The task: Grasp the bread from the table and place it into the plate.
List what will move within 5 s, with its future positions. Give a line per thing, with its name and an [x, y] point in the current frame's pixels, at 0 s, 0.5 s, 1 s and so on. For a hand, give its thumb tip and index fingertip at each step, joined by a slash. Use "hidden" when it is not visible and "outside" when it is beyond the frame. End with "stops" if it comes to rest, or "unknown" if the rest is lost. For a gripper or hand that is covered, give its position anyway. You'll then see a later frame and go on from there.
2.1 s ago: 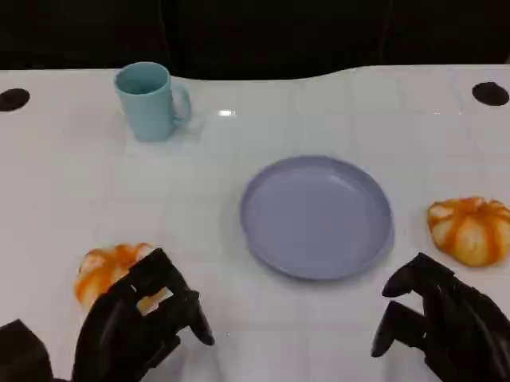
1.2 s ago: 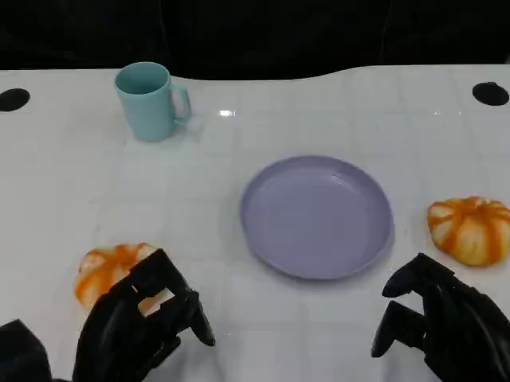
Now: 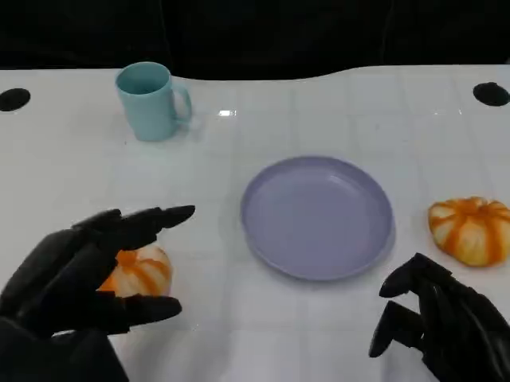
orange-striped bread bun: [123, 280] [123, 280] [123, 280] [123, 280] [123, 280] [128, 276] [128, 268] [146, 238] [173, 208] [208, 193] [249, 185]
left black robot hand: [179, 307]/[194, 209] [167, 311]/[179, 220] [155, 314]/[164, 230] [144, 315]/[153, 239] [141, 305]/[155, 243] [145, 298]/[158, 246] [146, 291]/[152, 245] [162, 260]/[168, 221] [188, 229]/[193, 193] [220, 218]/[227, 179] [257, 213]/[269, 172]

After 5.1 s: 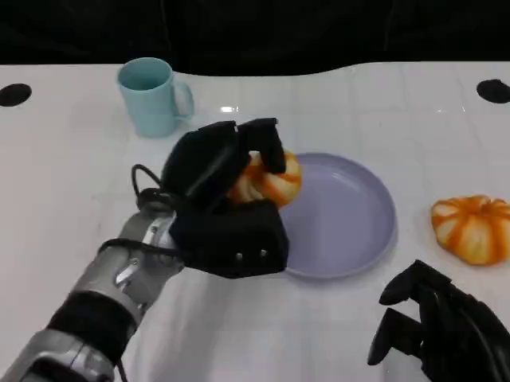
orange-striped bread bun: [257, 183] [296, 184] [311, 188] [312, 206] [311, 221] [312, 227] stops
left black robot hand: [265, 213]/[277, 170] [301, 213]/[318, 176] [317, 215]/[339, 175] [318, 222]/[348, 166] [313, 223]/[346, 148] [306, 224]/[335, 144] [293, 227]/[305, 152] [273, 240]/[268, 188] [257, 278]/[246, 229] [242, 316]/[223, 270] [229, 347]/[206, 303]
right black robot hand: [371, 363]/[382, 302] [374, 368]/[386, 307] [376, 374]/[388, 312] [376, 377]/[388, 314] [374, 375]/[386, 311] [373, 372]/[385, 309] stops

